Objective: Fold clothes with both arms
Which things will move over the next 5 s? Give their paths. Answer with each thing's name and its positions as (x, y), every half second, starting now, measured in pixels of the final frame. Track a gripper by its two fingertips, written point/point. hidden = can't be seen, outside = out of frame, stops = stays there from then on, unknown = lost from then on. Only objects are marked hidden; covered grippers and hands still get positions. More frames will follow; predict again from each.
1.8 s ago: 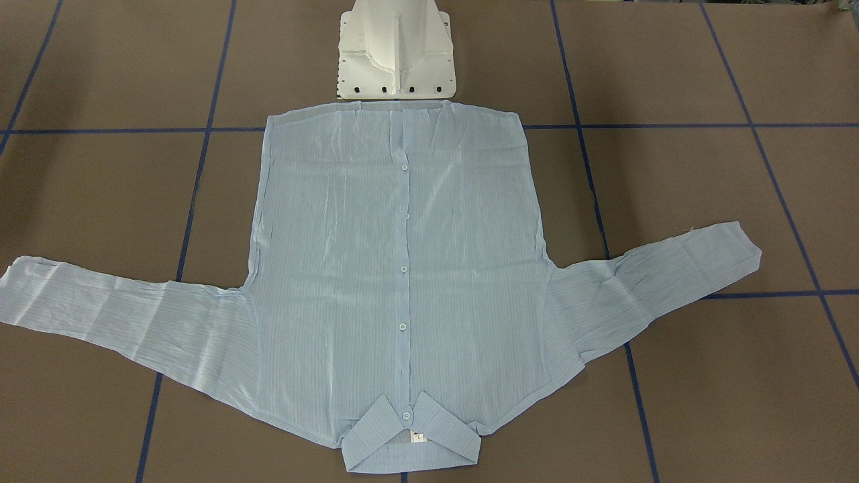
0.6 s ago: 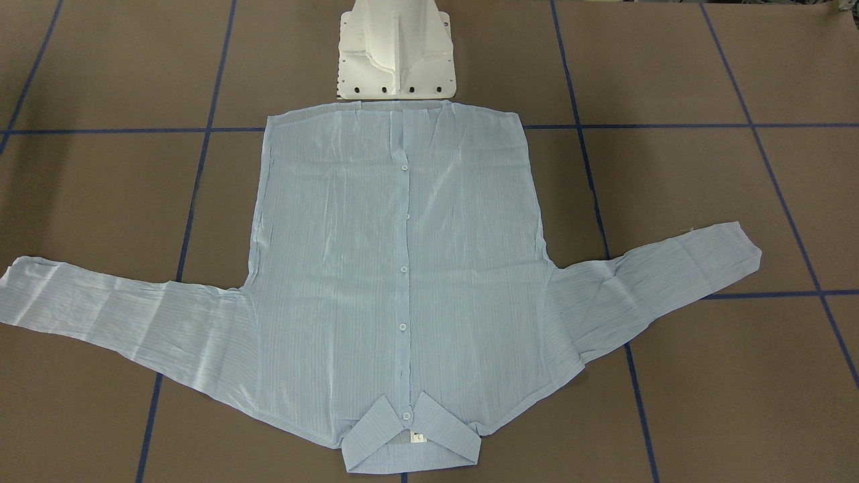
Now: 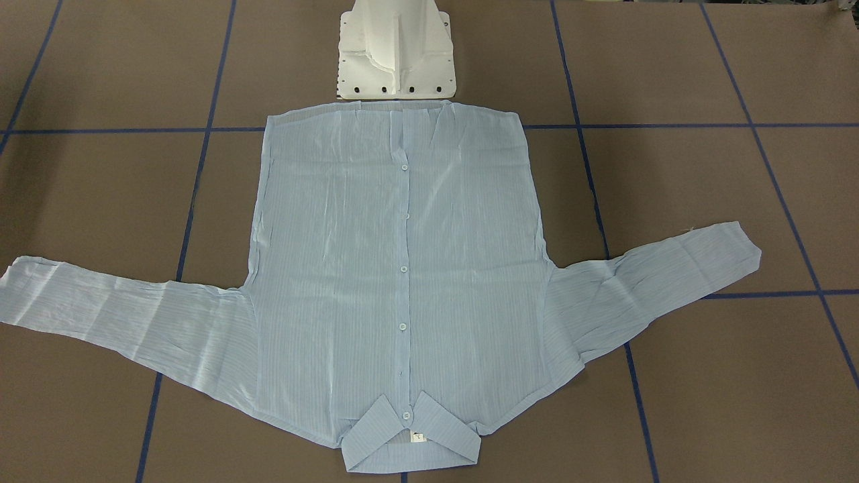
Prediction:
light blue button-up shirt: (392, 284) (392, 284) (392, 284) (392, 284) (392, 284) (392, 284) (392, 284) (396, 284) (406, 284) (417, 284) (422, 284)
robot's right gripper: outside outside outside (7, 307)/outside (8, 309)/outside (4, 310)/outside outside (26, 308)/(25, 308) (204, 308)/(204, 308) (355, 308)/(355, 308) (441, 305)/(441, 305)

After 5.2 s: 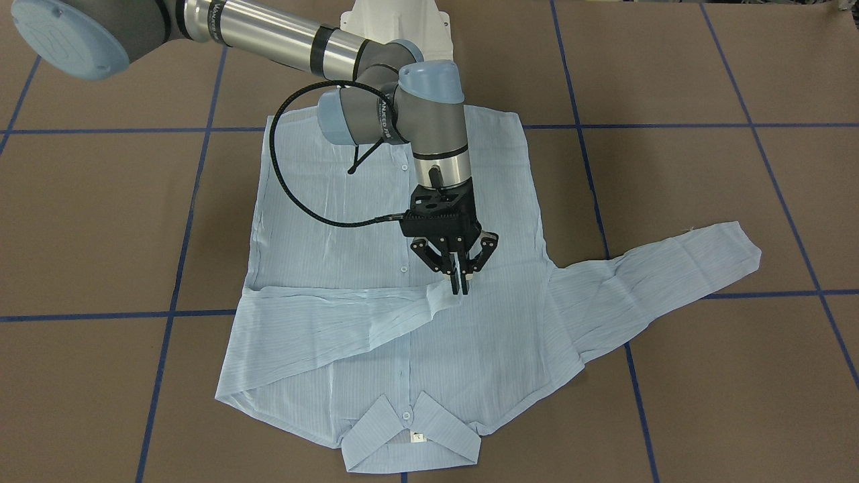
robot's left gripper: outside outside outside/(850, 195) (831, 222)/(788, 208) (774, 230)/(739, 221) (754, 230)/(722, 222) (747, 231)/(722, 225) (740, 231)/(727, 228) (736, 230)/(732, 229) (718, 223)/(718, 223) (671, 215)/(671, 215)
robot's right gripper: (463, 294)/(459, 294) (471, 302)/(428, 299) (310, 357)/(245, 352) (68, 318)/outside (10, 272)/outside (7, 262)/outside stops

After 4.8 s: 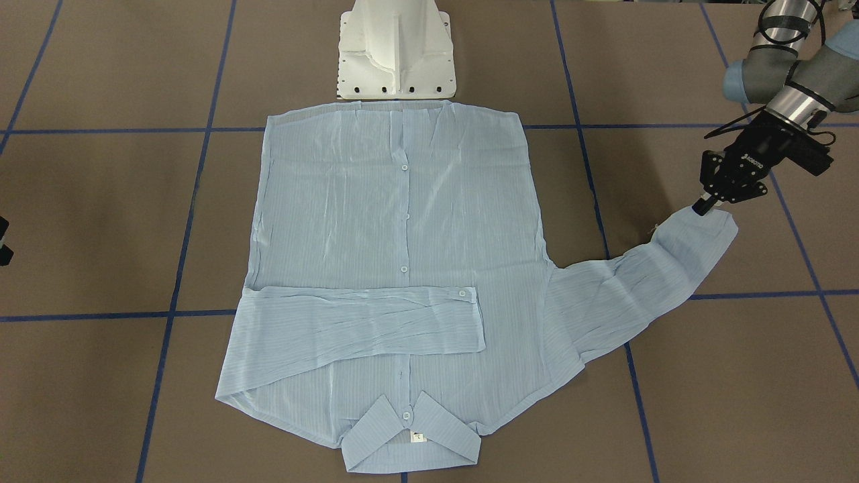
light blue button-up shirt: (421, 282) (413, 283) (402, 282) stops
robot's left gripper: (696, 214)/(696, 214) (597, 236)/(597, 236) (448, 256)/(448, 256) (361, 261)/(361, 261) (338, 239)/(332, 236) (371, 226)/(328, 204) (434, 202)/(389, 176) (533, 179)/(489, 161) (535, 154)/(496, 143) (534, 134)/(496, 128) (527, 122)/(495, 119)
robot's right gripper: (7, 261)/outside (8, 262)/outside (8, 262)/outside (8, 263)/outside (10, 263)/outside (72, 243)/(9, 248) (192, 197)/(139, 197) (261, 132)/(215, 130) (275, 115)/(232, 113) stops

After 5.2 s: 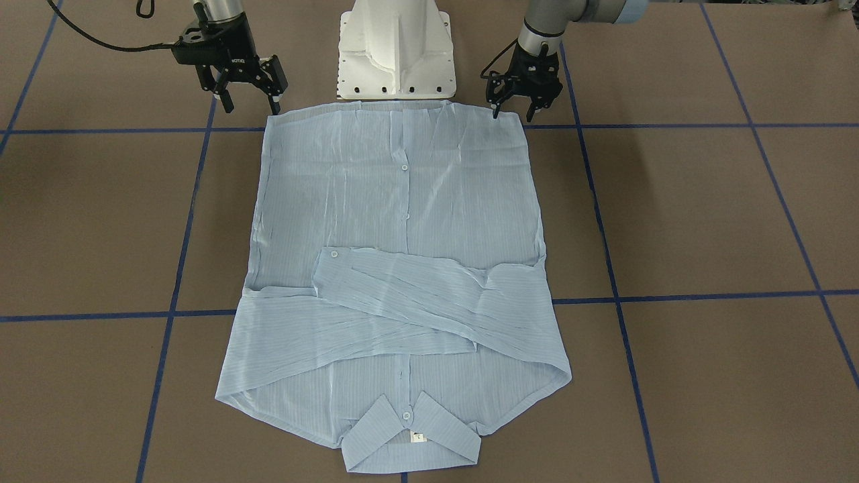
robot's left gripper: (526, 121)/(495, 118) (524, 122)/(497, 119) (515, 122)/(504, 121) (508, 121)/(508, 121) (501, 114)/(501, 114) stops
robot's right gripper: (276, 115)/(233, 113) (276, 115)/(233, 113) (276, 115)/(233, 113) (275, 117)/(232, 116) (271, 121)/(232, 118) (274, 122)/(248, 120) (279, 116)/(255, 116) (277, 119)/(259, 119) (280, 121)/(262, 120) (273, 123)/(268, 123) (271, 126)/(271, 126)

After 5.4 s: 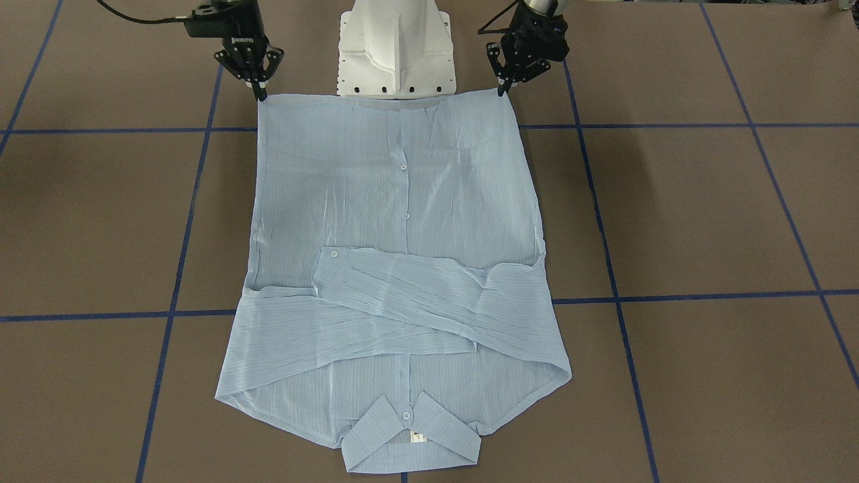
light blue button-up shirt: (396, 274) (397, 255) (398, 237) (399, 228) (400, 248) (401, 261) stops
robot's left gripper: (501, 96)/(501, 96) (512, 4)/(512, 4) (498, 44)/(498, 44) (528, 127)/(528, 127) (536, 205)/(535, 205) (545, 273)/(545, 273) (547, 291)/(547, 291) (549, 291)/(544, 291) (556, 262)/(516, 255) (561, 221)/(519, 208) (549, 197)/(510, 184)
robot's right gripper: (263, 101)/(263, 101) (242, 17)/(242, 17) (249, 40)/(248, 40) (250, 112)/(249, 112) (253, 216)/(253, 216) (241, 284)/(241, 284) (249, 298)/(248, 298) (255, 298)/(246, 296) (263, 294)/(216, 287) (263, 287)/(211, 279) (263, 287)/(210, 279)

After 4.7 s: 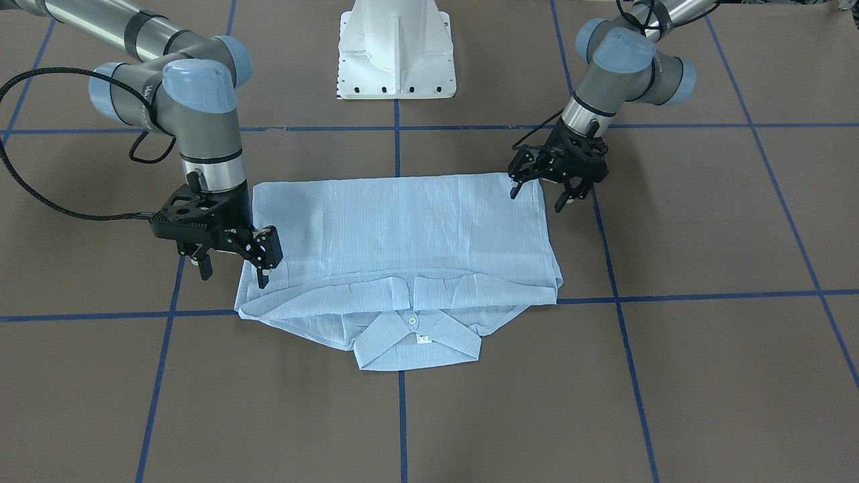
light blue button-up shirt: (400, 259) (400, 259) (407, 260) (425, 261) (455, 281) (490, 310) (517, 331) stops
robot's left gripper: (555, 212)/(514, 199) (546, 192)/(509, 179) (525, 186)/(514, 182) (543, 188)/(543, 188) (634, 272)/(633, 272) (660, 387)/(659, 387) (671, 435)/(656, 433) (701, 404)/(640, 388) (704, 398)/(642, 381) stops
robot's right gripper: (263, 286)/(211, 279) (262, 287)/(210, 279) (263, 287)/(211, 279) (264, 286)/(212, 279) (266, 286)/(214, 278) (268, 284)/(217, 277) (283, 284)/(232, 276) (362, 304)/(318, 289) (411, 305)/(374, 286) (417, 306)/(383, 289) (417, 315)/(386, 300)

